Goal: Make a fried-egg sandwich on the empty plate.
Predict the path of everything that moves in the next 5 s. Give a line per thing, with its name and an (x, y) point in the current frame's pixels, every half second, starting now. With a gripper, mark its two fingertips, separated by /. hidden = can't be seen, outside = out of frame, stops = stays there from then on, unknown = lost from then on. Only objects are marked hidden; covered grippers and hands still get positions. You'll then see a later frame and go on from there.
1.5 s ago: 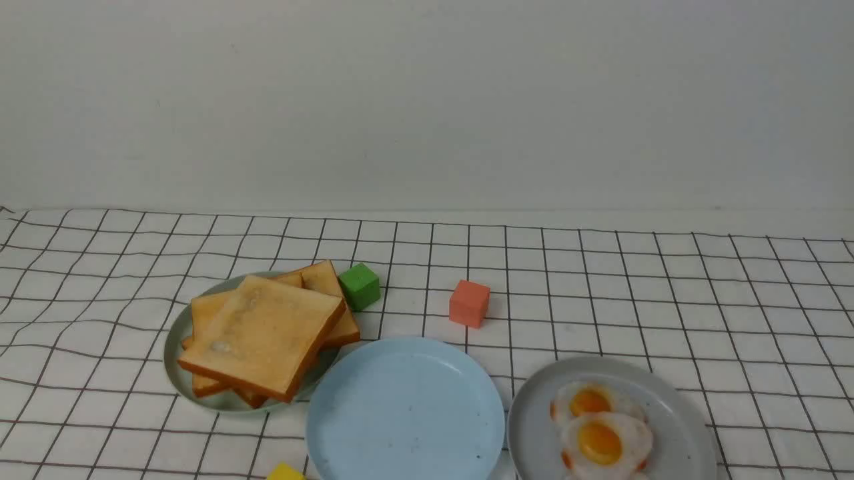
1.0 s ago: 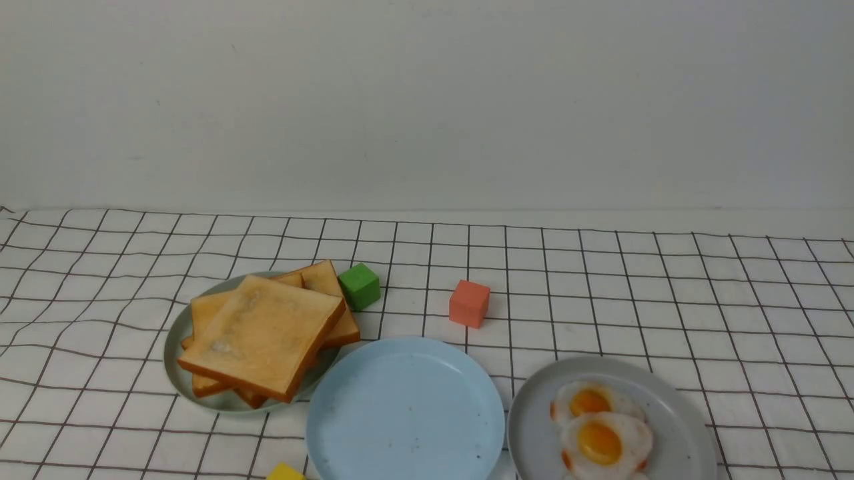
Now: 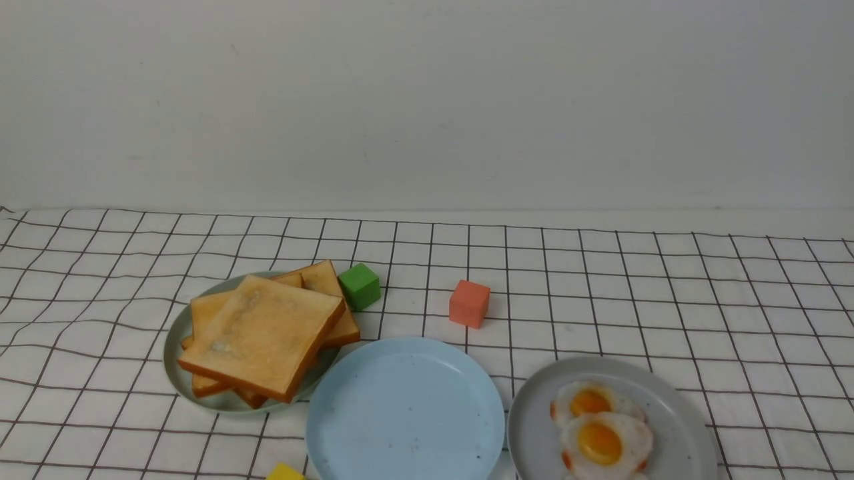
robot's left gripper: outside outside outside outside (69, 324)/(100, 305) (152, 322)/(178, 317) (182, 335)/(219, 334) (200, 352)/(215, 351) (194, 314)/(203, 314) (203, 303)/(238, 298) (230, 319)/(260, 313)
robot's right gripper: outside outside outside outside (809, 286)/(843, 291) (731, 365)/(758, 354) (726, 365)/(753, 354) (725, 365)/(751, 354) (724, 365)/(751, 354) (724, 366)/(750, 356) (725, 379)/(751, 368)

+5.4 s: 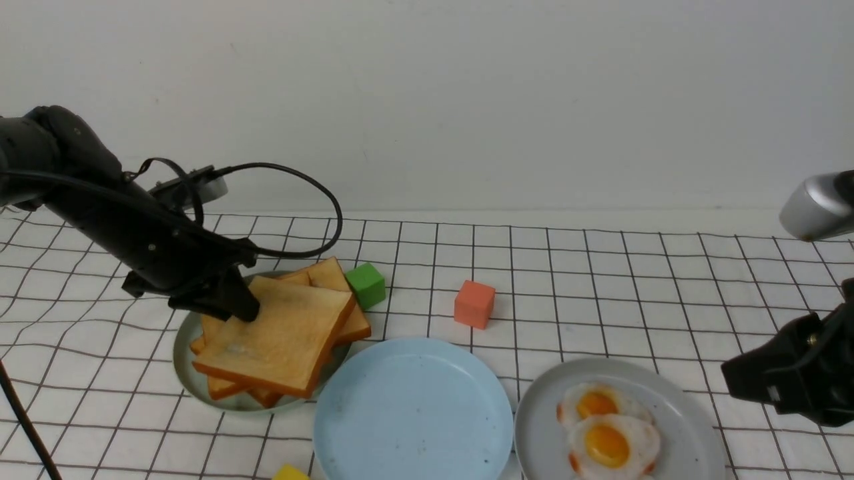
toast slice: (275, 336) (363, 347) (400, 391) (406, 417) (407, 424) stops
fried egg: (612, 447) (612, 447) (612, 447) (612, 447) (612, 447) (612, 447) (608, 447) (615, 435) (573, 397) (450, 383) (422, 413)
robot's left gripper: (246, 317)/(253, 316) (316, 292)/(323, 289) (365, 365)/(372, 362) (333, 379)/(379, 366) (337, 355)/(365, 372) (393, 446)/(393, 446) (396, 443)/(396, 443) (393, 449)/(393, 449) (336, 419)/(336, 419) (263, 446)/(263, 446) (256, 451)/(257, 452)
robot's right gripper: (726, 379)/(752, 368) (728, 381)/(754, 370) (728, 380)/(754, 369) (718, 371)/(751, 358) (670, 401)/(710, 409) (647, 411)/(682, 424) (622, 426)/(650, 440) (647, 422)/(655, 427) (632, 354)/(637, 358) (459, 352)/(464, 355) (435, 393)/(467, 395)

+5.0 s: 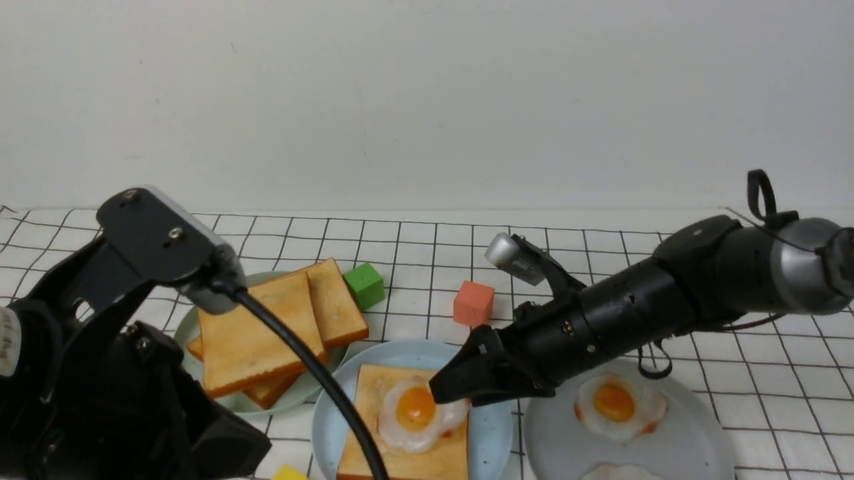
robot's left gripper: (256, 451)/(257, 452) (294, 413)/(296, 414) (197, 358)/(200, 358) (165, 342)/(192, 324) (184, 330)/(224, 308) (217, 328)/(231, 320) (217, 300)/(218, 299) (209, 313)/(247, 293) (197, 303)/(222, 276) (221, 314)/(241, 288) (234, 305)/(238, 300)
robot's right gripper: (435, 393)/(467, 395) (535, 324)/(580, 315) (588, 364)/(621, 348) (558, 393)/(586, 374) (561, 409)/(587, 389) (564, 418)/(590, 397) (564, 419)/(591, 398) (564, 420)/(591, 399) (561, 424)/(586, 404) (553, 422)/(579, 404) (555, 427)/(581, 408)

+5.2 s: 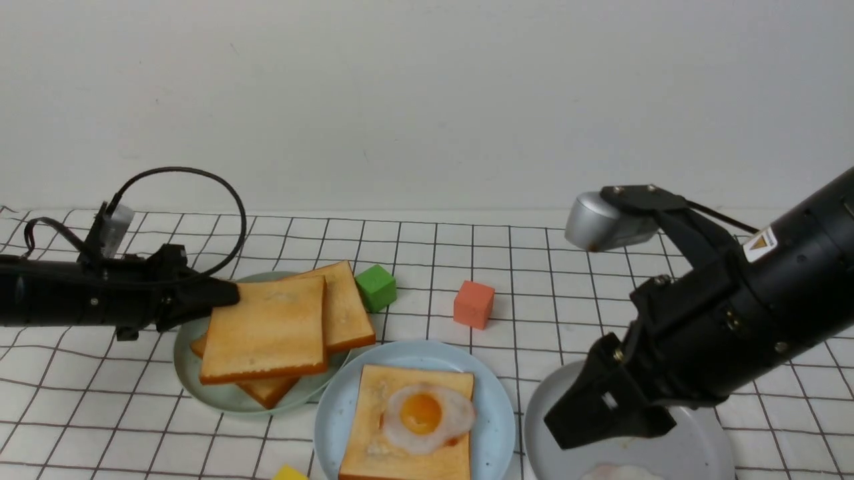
toast slice: (264, 329) (318, 322) (405, 393) (402, 405) stops
robot's left gripper: (233, 300)/(236, 295) (285, 250)/(289, 247) (388, 323)/(393, 321) (365, 344)/(399, 330) (291, 293)/(335, 281) (99, 331)/(99, 331) outside outside outside outside outside
robot's right gripper: (556, 430)/(582, 411) (563, 447)/(588, 427) (573, 468)/(596, 446) (578, 464)/(601, 441) (656, 379)/(665, 374) outside outside stops

